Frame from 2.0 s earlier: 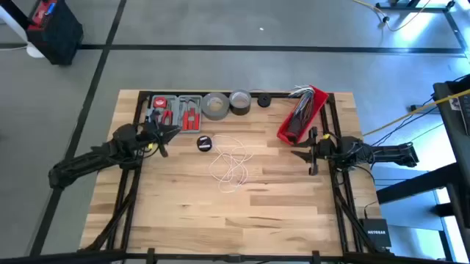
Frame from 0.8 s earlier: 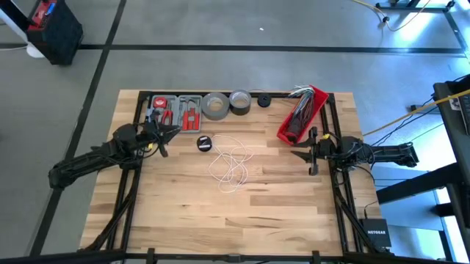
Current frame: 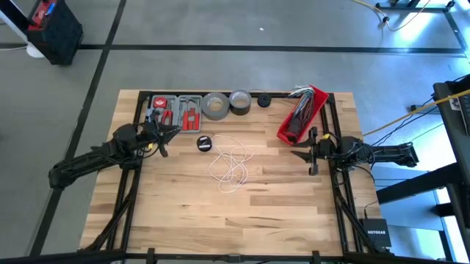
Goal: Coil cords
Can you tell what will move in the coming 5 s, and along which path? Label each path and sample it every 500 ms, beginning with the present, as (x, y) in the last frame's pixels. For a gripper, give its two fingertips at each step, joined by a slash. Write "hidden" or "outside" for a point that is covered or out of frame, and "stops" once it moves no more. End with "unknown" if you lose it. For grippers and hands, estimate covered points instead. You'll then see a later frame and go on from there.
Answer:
robot's right gripper: (290, 152)/(290, 146) (290, 152)/(290, 146) (290, 152)/(290, 146) (291, 154)/(290, 150) (289, 141)/(289, 136) (242, 138)/(244, 132) (200, 154)/(201, 148) (199, 154)/(200, 147) (203, 153)/(202, 145) (206, 154)/(204, 147) (209, 145)/(208, 139)

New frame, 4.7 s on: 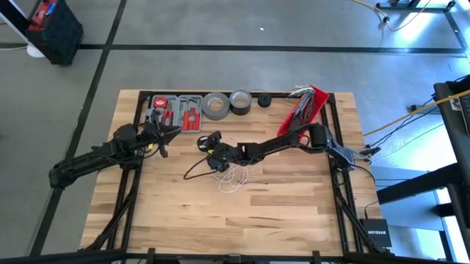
black cord spool: (204, 144) (205, 140) (205, 137) (206, 133) (199, 141) (195, 148) (195, 150) (196, 150) (197, 149) (196, 141) (195, 131)
robot's left gripper: (180, 128)/(181, 131) (180, 129)/(181, 131) (180, 129)/(181, 131) (180, 129)/(181, 131) (181, 131)/(182, 134) (186, 144)/(186, 147) (190, 143)/(191, 146) (194, 145)/(194, 149) (194, 148)/(194, 148) (193, 139)/(193, 139) (187, 119)/(187, 119)
robot's right gripper: (207, 151)/(206, 145) (209, 145)/(208, 139) (209, 142)/(208, 137) (210, 136)/(210, 136) (204, 138)/(204, 138) (200, 146)/(200, 146) (200, 147)/(200, 147) (199, 148)/(199, 148) (199, 149)/(200, 147) (216, 145)/(218, 139) (208, 135)/(210, 130)

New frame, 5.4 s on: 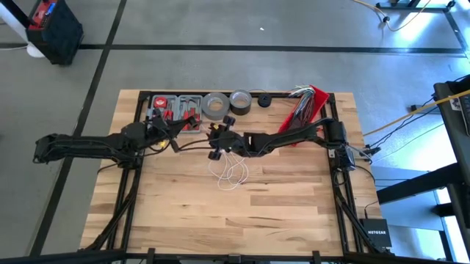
black cord spool: (194, 123) (195, 123) (195, 124) (195, 125) (196, 126) (197, 128) (194, 132) (192, 136) stops
robot's right gripper: (207, 134)/(209, 128) (210, 133)/(211, 131) (217, 135)/(218, 134) (206, 135)/(206, 135) (198, 137)/(198, 137) (208, 126)/(209, 126) (211, 131)/(211, 131) (200, 143)/(201, 141) (216, 144)/(218, 137) (210, 135)/(212, 129) (206, 135)/(206, 132)

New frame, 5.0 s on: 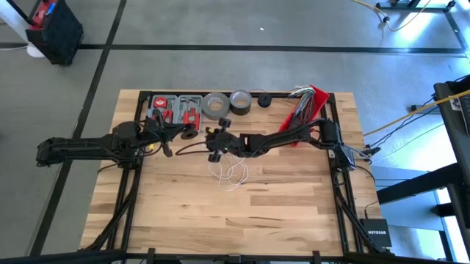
black cord spool: (189, 133) (189, 132) (188, 130) (187, 126) (193, 123) (198, 125) (198, 127) stops
robot's left gripper: (186, 126)/(186, 126) (185, 125)/(185, 125) (184, 123)/(184, 123) (184, 120)/(184, 120) (189, 114)/(189, 114) (194, 118)/(194, 118) stops
robot's right gripper: (206, 135)/(206, 132) (200, 137)/(200, 137) (195, 141)/(195, 140) (193, 138)/(193, 138) (192, 140)/(192, 140) (195, 141)/(196, 141) (205, 142)/(207, 136) (211, 149)/(213, 141) (213, 148)/(215, 141) (216, 144)/(217, 140) (208, 142)/(208, 141)

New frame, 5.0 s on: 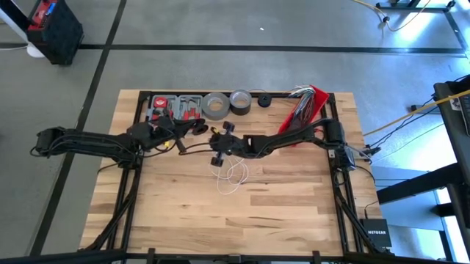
black cord spool: (200, 129) (202, 132) (200, 137) (197, 140) (195, 138) (195, 138) (196, 138) (196, 137) (195, 135) (194, 130) (194, 126)
robot's left gripper: (195, 121)/(195, 121) (200, 126)/(200, 126) (198, 131)/(198, 131) (197, 131)/(197, 131) (196, 131)/(196, 131) (196, 130)/(196, 130) (196, 130)/(196, 130) (196, 130)/(196, 130) (193, 124)/(193, 124) (191, 121)/(191, 121) (192, 117)/(192, 117)
robot's right gripper: (208, 142)/(208, 141) (204, 134)/(204, 134) (218, 131)/(218, 131) (202, 152)/(203, 150) (217, 149)/(219, 141) (215, 143)/(217, 136) (210, 142)/(212, 136) (211, 138)/(211, 137) (204, 137)/(204, 137) (198, 138)/(198, 138) (193, 141)/(193, 141)

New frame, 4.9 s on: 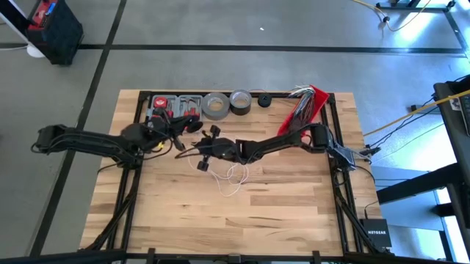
black cord spool: (194, 126) (195, 123) (198, 123) (198, 132) (198, 136) stops
robot's left gripper: (191, 117)/(191, 117) (191, 113)/(191, 113) (196, 114)/(196, 114) (200, 126)/(200, 126) (202, 131)/(202, 131) (202, 131)/(202, 131) (202, 131)/(202, 131) (202, 131)/(202, 131) (202, 131)/(202, 131) (203, 131)/(203, 131) (201, 127)/(201, 127)
robot's right gripper: (192, 143)/(192, 143) (190, 147)/(190, 146) (187, 153)/(187, 153) (193, 153)/(193, 153) (202, 148)/(202, 148) (220, 143)/(222, 138) (218, 145)/(219, 140) (220, 148)/(221, 144) (218, 145)/(219, 142) (218, 143)/(218, 143) (211, 141)/(211, 141)

